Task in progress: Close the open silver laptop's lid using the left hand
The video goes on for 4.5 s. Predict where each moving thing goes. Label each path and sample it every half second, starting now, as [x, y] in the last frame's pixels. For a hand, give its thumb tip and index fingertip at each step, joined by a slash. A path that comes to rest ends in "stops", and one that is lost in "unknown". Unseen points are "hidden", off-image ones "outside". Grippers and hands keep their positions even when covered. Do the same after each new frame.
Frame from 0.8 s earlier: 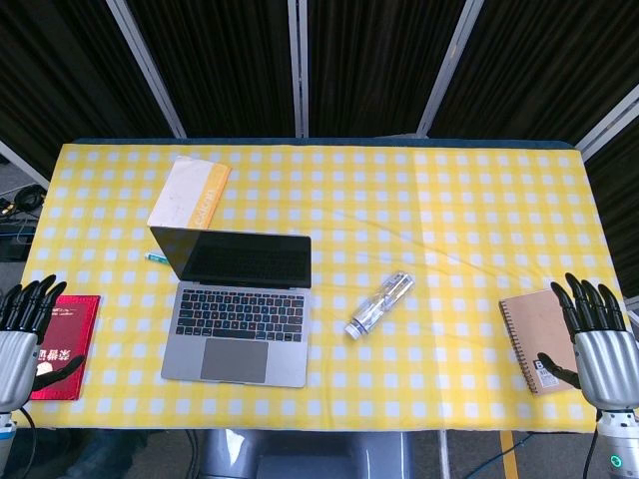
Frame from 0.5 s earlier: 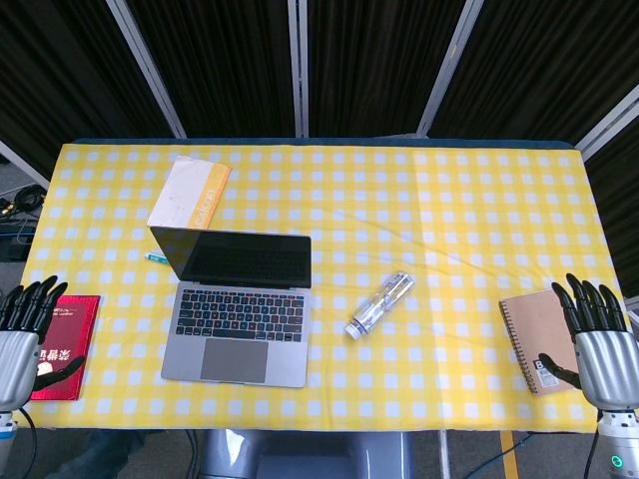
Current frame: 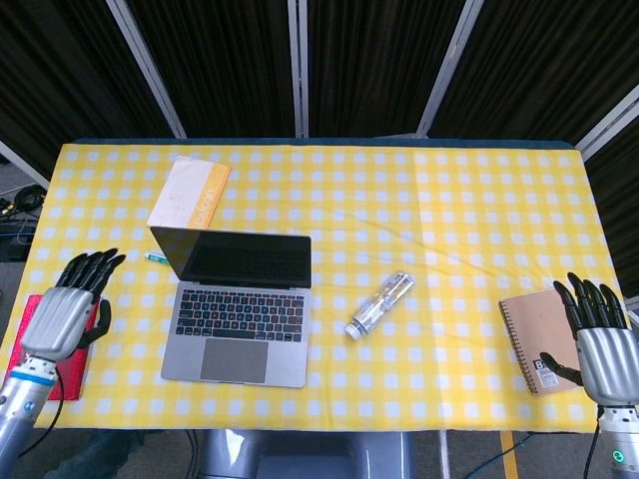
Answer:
silver laptop: [239, 307] [239, 307] [239, 308] [239, 317] [238, 331] stops
left robot hand: [105, 300]/[125, 256] [167, 268]/[194, 217] [185, 261]/[213, 215] [186, 278]/[212, 243] [183, 309]/[212, 279] [185, 335]/[214, 308] [191, 354]/[220, 331] [199, 369]/[228, 346] [194, 359]/[221, 336] [171, 312]/[196, 277]

